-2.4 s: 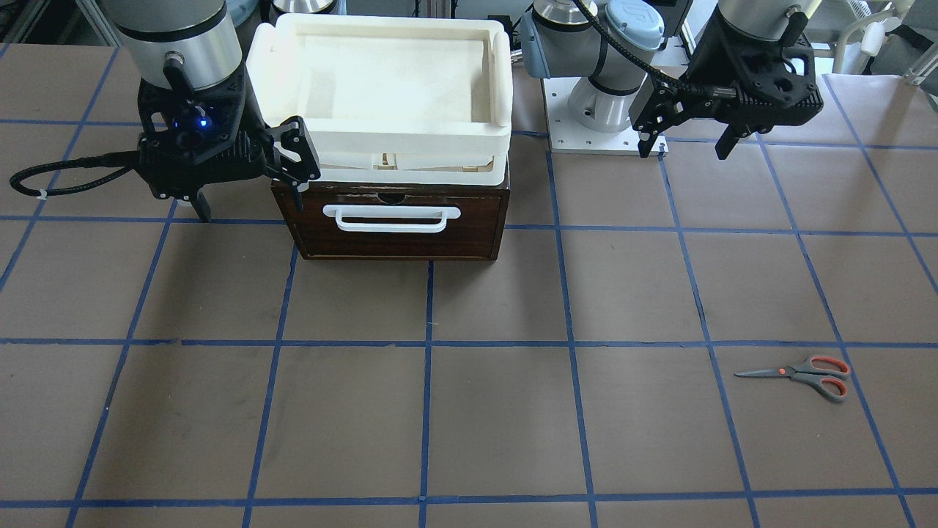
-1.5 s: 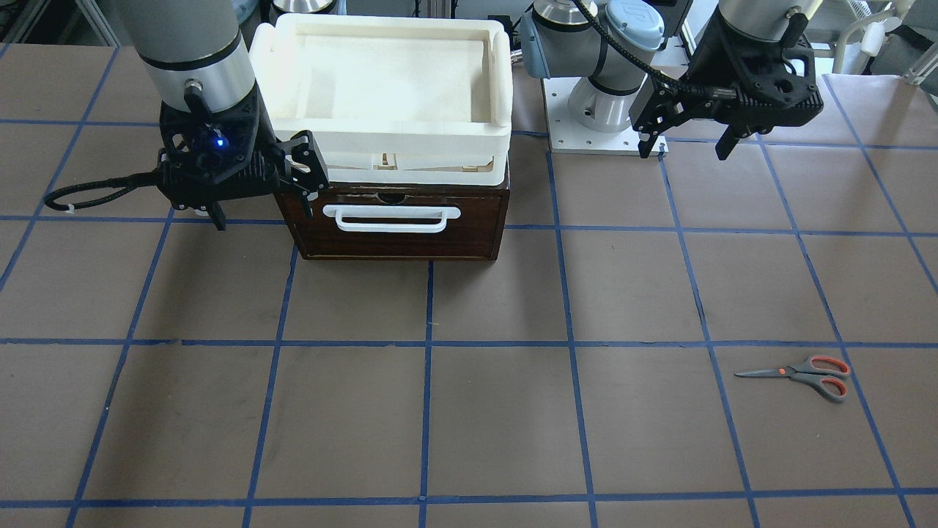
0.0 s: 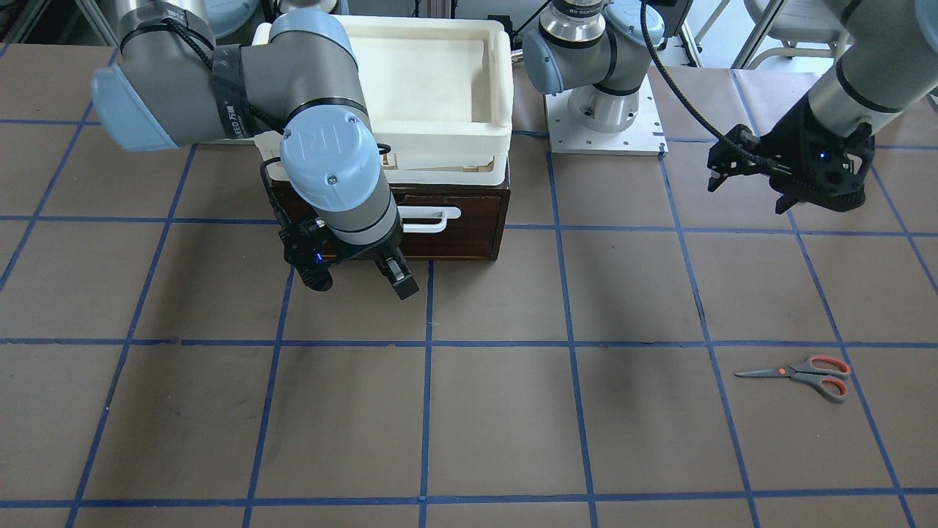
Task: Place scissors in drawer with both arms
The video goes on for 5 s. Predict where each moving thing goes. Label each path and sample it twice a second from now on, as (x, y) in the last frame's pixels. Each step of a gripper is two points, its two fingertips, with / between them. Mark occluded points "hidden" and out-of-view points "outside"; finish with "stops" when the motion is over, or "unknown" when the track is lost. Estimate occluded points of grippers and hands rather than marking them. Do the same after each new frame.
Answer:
orange and grey scissors: (803, 375) (803, 375) (803, 375) (803, 375) (803, 375) (803, 375) (803, 375) (803, 375) (804, 373) (811, 368) (827, 362)
wooden drawer with white handle: (394, 169) (394, 169) (394, 169) (394, 169) (394, 169) (394, 169) (394, 169) (393, 174) (393, 179) (393, 186) (392, 192)
robot's left gripper: (772, 210)/(710, 190) (797, 273)/(749, 237) (807, 338)/(773, 291) (813, 380)/(790, 330) (799, 386)/(786, 337) (805, 384)/(792, 336) (808, 387)/(793, 339) (803, 388)/(787, 341) (802, 385)/(791, 352) (801, 381)/(795, 361) (822, 385)/(815, 368)
robot's right gripper: (402, 283)/(373, 234) (414, 277)/(376, 234) (419, 276)/(390, 228) (413, 270)/(391, 219) (408, 267)/(391, 214) (404, 270)/(387, 217) (403, 275)/(386, 223) (398, 283)/(382, 231) (389, 290)/(372, 237) (388, 301)/(371, 249) (386, 308)/(368, 257)

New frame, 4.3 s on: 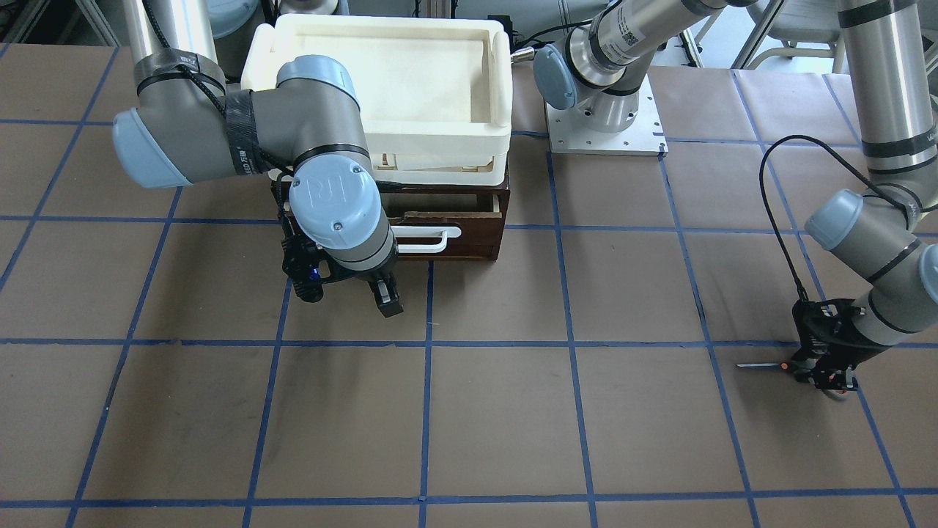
orange and grey scissors: (805, 370) (821, 364) (837, 359) (815, 334) (753, 288) (691, 243) (674, 221) (673, 208) (673, 198) stops
wooden drawer with white handle: (393, 183) (392, 190) (392, 196) (391, 203) (391, 211) (390, 219) (389, 230) (388, 243) (387, 255) (386, 267) (386, 278)
robot's left gripper: (800, 381)/(793, 360) (809, 383)/(803, 366) (840, 378)/(831, 359) (823, 343)/(812, 322) (780, 254)/(769, 233) (687, 242)/(676, 220) (665, 224)/(655, 202) (668, 205)/(659, 184) stops
robot's right gripper: (390, 298)/(373, 246) (387, 306)/(370, 254) (384, 314)/(366, 263) (379, 328)/(357, 276) (379, 341)/(354, 291) (379, 346)/(352, 297) (376, 356)/(347, 308) (373, 370)/(344, 322) (374, 390)/(344, 339) (370, 403)/(339, 352) (367, 423)/(337, 371)

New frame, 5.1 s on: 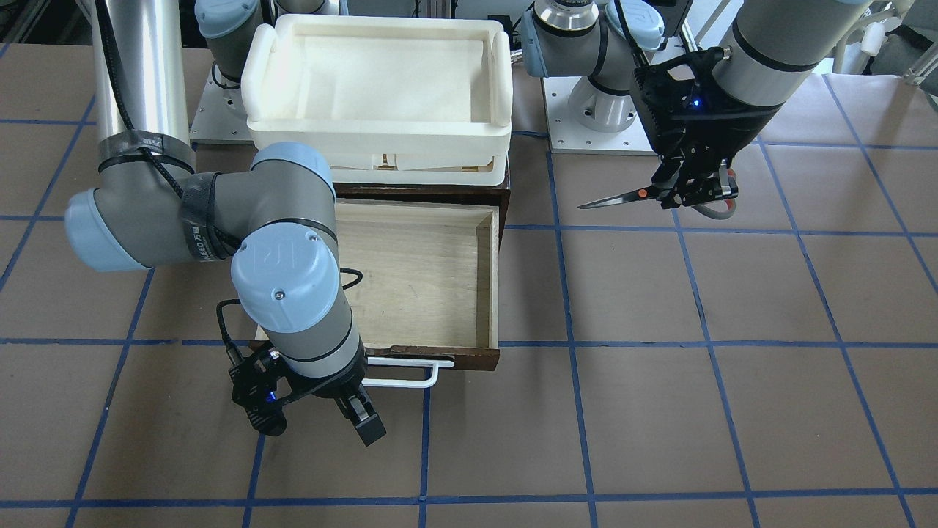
orange and grey scissors: (671, 197) (671, 197) (671, 198) (671, 197) (671, 198) (669, 201) (631, 219) (580, 241) (511, 258) (437, 273) (418, 270)
robot's left gripper: (666, 206)/(657, 185) (665, 206)/(657, 185) (665, 207)/(656, 186) (666, 207)/(657, 185) (666, 206)/(658, 185) (664, 208)/(656, 187) (624, 227)/(618, 204) (573, 248)/(570, 225) (499, 264)/(498, 241) (429, 280)/(429, 258) (385, 277)/(387, 256)
robot's right gripper: (368, 429)/(337, 376) (368, 434)/(338, 381) (368, 436)/(338, 383) (369, 422)/(339, 369) (367, 404)/(336, 351) (339, 378)/(304, 326) (295, 256)/(241, 214) (286, 176)/(218, 148) (290, 137)/(211, 131) (288, 142)/(208, 143) (281, 146)/(201, 147)

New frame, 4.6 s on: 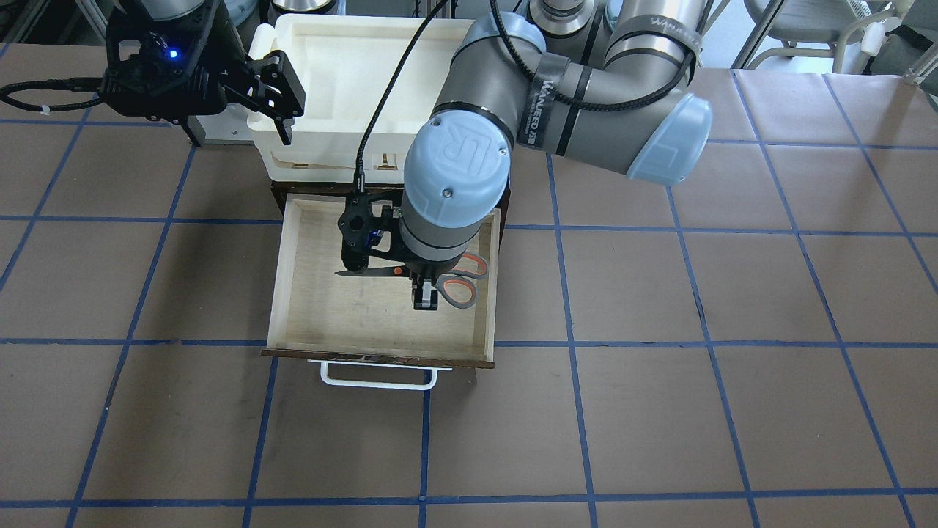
orange and grey scissors: (425, 276) (417, 268) (408, 261) (401, 256) (397, 262) (394, 268) stops
robot's left gripper: (419, 283)/(420, 261) (382, 273)/(384, 252) (391, 259)/(392, 239) (390, 255)/(391, 236) (386, 253)/(388, 232) (384, 258)/(386, 220) (382, 252)/(384, 213) (409, 247)/(408, 206) (488, 236)/(477, 191) (615, 234)/(584, 192) (696, 213)/(637, 187)

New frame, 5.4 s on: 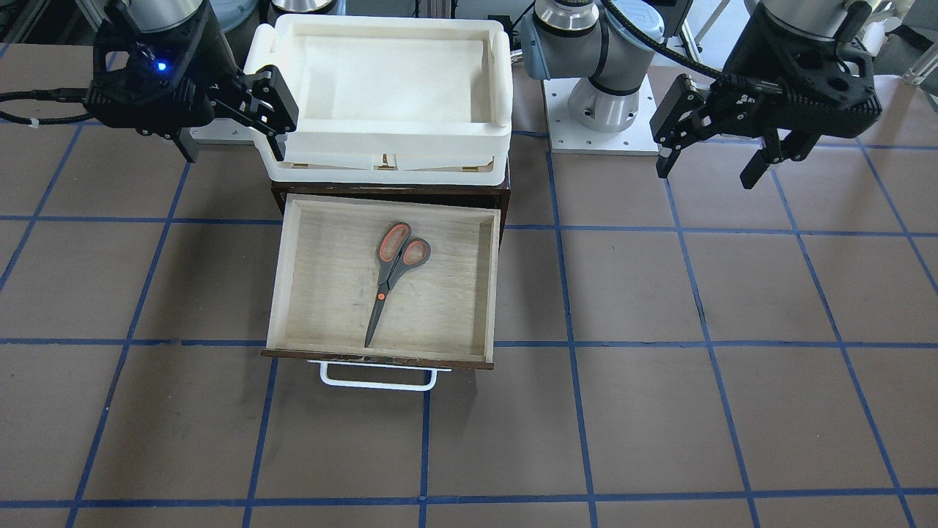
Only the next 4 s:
robot's left gripper: (735, 187)/(661, 178) (735, 178)/(661, 174) (740, 175)/(665, 173) (730, 164)/(658, 164) (727, 161)/(655, 162) (733, 158)/(660, 160) (740, 160)/(667, 164) (738, 167)/(664, 169) (736, 175)/(662, 174)

